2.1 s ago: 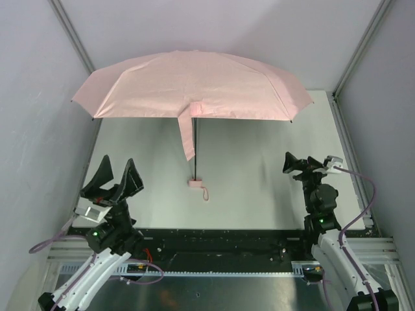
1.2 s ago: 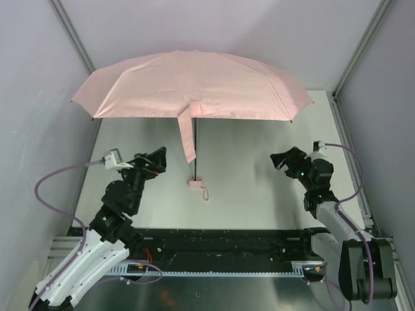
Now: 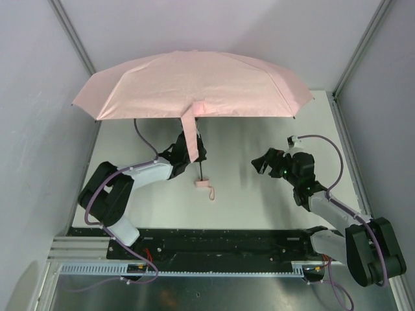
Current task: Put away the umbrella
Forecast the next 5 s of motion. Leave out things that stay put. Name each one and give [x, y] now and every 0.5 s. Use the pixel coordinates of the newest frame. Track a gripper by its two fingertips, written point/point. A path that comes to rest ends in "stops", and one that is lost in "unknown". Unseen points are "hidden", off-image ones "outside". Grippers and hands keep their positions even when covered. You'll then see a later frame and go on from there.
pink folding umbrella: [195, 93] [197, 79] [213, 69] [218, 72] [193, 62] [183, 62] [190, 74] [186, 75] [189, 77] [213, 61] [213, 67]
robot's left gripper: [204, 151]/[205, 151] [209, 148]/[210, 148] [223, 153]/[223, 153] [226, 159]/[226, 159] [204, 154]/[213, 158] [211, 163]/[216, 166] [207, 166]/[208, 166] [203, 162]/[204, 162] [195, 158]/[208, 160] [214, 163]/[222, 165] [222, 169]/[222, 169]
robot's right gripper: [252, 160]/[268, 162] [248, 159]/[264, 160] [223, 128]/[232, 127] [209, 104]/[215, 106] [194, 103]/[194, 103] [190, 104]/[189, 104] [192, 120]/[198, 122] [182, 117]/[196, 116] [188, 112]/[189, 112] [199, 102]/[198, 102] [199, 107]/[199, 107]

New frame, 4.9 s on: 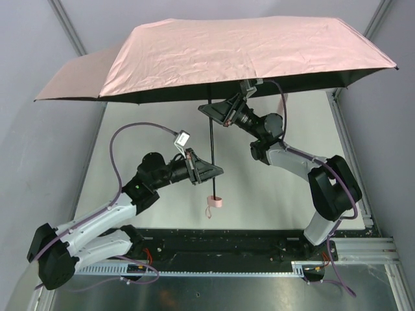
pink folding umbrella: [215, 66] [200, 72] [196, 80] [201, 67] [202, 71] [193, 75] [191, 76] [187, 75] [201, 80] [207, 97] [194, 114]
robot's left gripper: [222, 168]/[222, 168] [212, 167]/[213, 167] [211, 164]/[214, 164] [211, 162]/[224, 164] [215, 161]/[216, 162] [208, 162]/[209, 162] [210, 163]/[211, 163] [208, 161]/[209, 161] [209, 166]/[210, 166] [212, 159]/[213, 159] [204, 152]/[215, 154]
robot's right gripper: [199, 107]/[199, 107] [198, 110]/[202, 110] [189, 109]/[190, 109] [195, 101]/[195, 101] [192, 107]/[194, 107] [191, 85]/[209, 89] [191, 76]/[206, 77] [196, 61]/[200, 62] [205, 78]/[207, 78] [203, 111]/[205, 111] [198, 113]/[200, 113]

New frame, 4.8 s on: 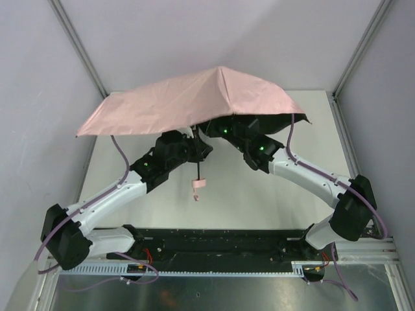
pink folding umbrella: [195, 111] [194, 117] [194, 125] [206, 127] [236, 126] [248, 145] [244, 159] [233, 162] [215, 153] [190, 153] [194, 158]
robot's left gripper: [210, 147]/[212, 148] [201, 165]/[212, 167] [207, 158]/[208, 159] [206, 161]/[215, 163] [205, 186]/[209, 195] [160, 127]/[169, 145] [201, 134]/[215, 139] [218, 132]/[220, 133] [202, 122]/[203, 122] [181, 126]/[181, 126] [188, 134]/[188, 134]
robot's right gripper: [197, 118]/[199, 118] [196, 113]/[197, 113] [194, 132]/[196, 132] [202, 141]/[204, 141] [238, 112]/[239, 112] [236, 138]/[237, 136] [229, 151]/[230, 149] [228, 156]/[228, 154] [239, 162]/[254, 154] [268, 155]/[287, 153] [231, 152]/[235, 148]

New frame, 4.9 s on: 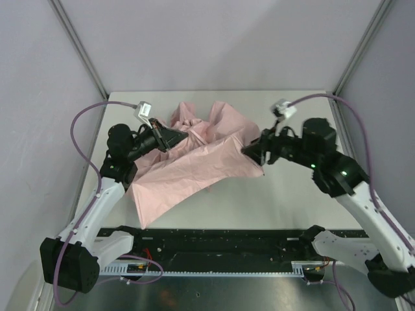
pink folding umbrella: [192, 158] [203, 159] [204, 159] [205, 159] [206, 161] [206, 161] [199, 161] [202, 163] [210, 167] [210, 173] [210, 174]
robot's left gripper: [186, 133]/[186, 133] [207, 147]/[207, 148] [206, 141]/[206, 142] [203, 140]/[203, 140] [210, 150]/[210, 151] [210, 157]/[210, 158] [207, 159]/[208, 160] [212, 158]/[212, 158] [213, 166]/[213, 167] [211, 171]/[211, 172] [213, 174]/[213, 175]
robot's right gripper: [242, 149]/[250, 143] [196, 167]/[200, 163] [225, 186]/[238, 168] [191, 189]/[191, 189] [186, 183]/[197, 170] [258, 164]/[269, 158] [241, 158]/[241, 158] [211, 159]/[218, 154] [255, 162]/[274, 147] [257, 177]/[269, 162] [220, 200]/[220, 200]

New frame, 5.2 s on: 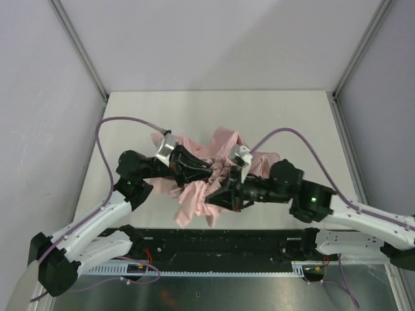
pink folding umbrella: [210, 174] [206, 171] [204, 170] [203, 171] [202, 170] [199, 169] [202, 169] [196, 168] [195, 170] [196, 171] [208, 156]
robot's left gripper: [217, 170]/[217, 171] [213, 161]/[213, 162] [208, 160]/[208, 161] [212, 160]/[212, 161] [207, 157]/[207, 158] [203, 156]/[204, 157] [195, 157]/[195, 158] [186, 168]/[186, 169] [183, 172]/[183, 173] [181, 176]/[181, 177] [182, 150]/[182, 151]
robot's right gripper: [204, 198]/[204, 197] [222, 190]/[231, 174] [238, 176]/[246, 168] [205, 192]/[206, 187] [206, 209]/[206, 206] [203, 222]/[206, 202] [259, 161]/[276, 158] [247, 147]/[253, 149] [236, 159]/[235, 158] [236, 156]/[236, 156] [258, 147]/[258, 147]

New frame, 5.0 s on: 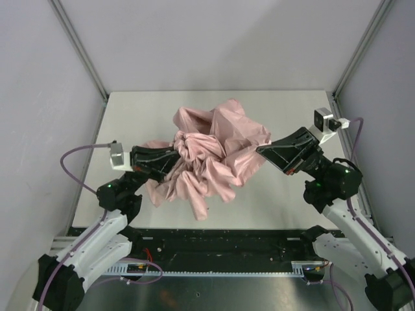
pink folding umbrella: [209, 155] [194, 148] [189, 151] [190, 155] [188, 152] [186, 147] [184, 144] [189, 144] [191, 150] [194, 163] [187, 167]
robot's left gripper: [182, 147]/[182, 148] [176, 126]/[176, 126] [177, 128]/[177, 128] [181, 137]/[181, 137] [182, 145]/[182, 145] [178, 134]/[178, 135] [166, 128]/[167, 128] [164, 127]/[164, 127] [166, 132]/[166, 132] [176, 142]/[176, 143] [178, 147]/[178, 148]
robot's right gripper: [256, 145]/[256, 145] [186, 169]/[186, 169] [174, 185]/[176, 183] [185, 212]/[194, 193] [228, 193]/[238, 175] [203, 243]/[203, 220] [210, 207]/[218, 191] [227, 196]/[234, 178] [261, 142]/[285, 140] [238, 151]/[240, 129] [218, 174]/[211, 149]

